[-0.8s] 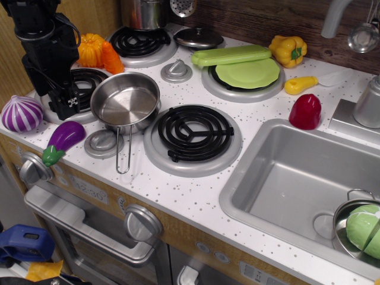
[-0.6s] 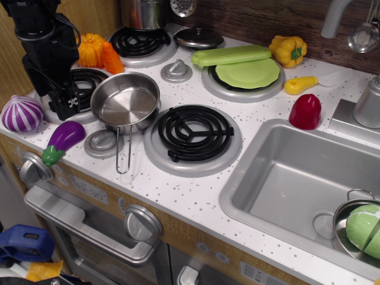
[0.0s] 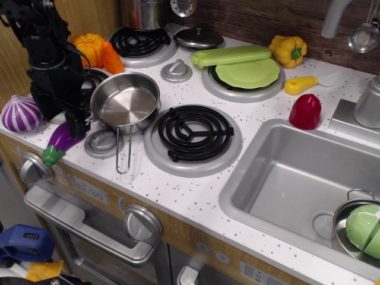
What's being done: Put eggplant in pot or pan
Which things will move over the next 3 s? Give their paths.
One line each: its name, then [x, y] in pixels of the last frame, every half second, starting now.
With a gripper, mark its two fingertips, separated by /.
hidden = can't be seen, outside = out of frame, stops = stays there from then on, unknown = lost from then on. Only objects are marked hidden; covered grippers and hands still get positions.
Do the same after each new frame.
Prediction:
purple toy eggplant: [64, 141] [64, 141] [62, 140] [62, 126] [62, 102] [96, 81] [114, 80]
black robot gripper: [48, 118]/[76, 137] [46, 128]/[73, 142] [50, 132]/[73, 145] [52, 120]/[75, 133] [52, 97]/[77, 112] [88, 74]/[111, 91] [104, 70]/[128, 88]

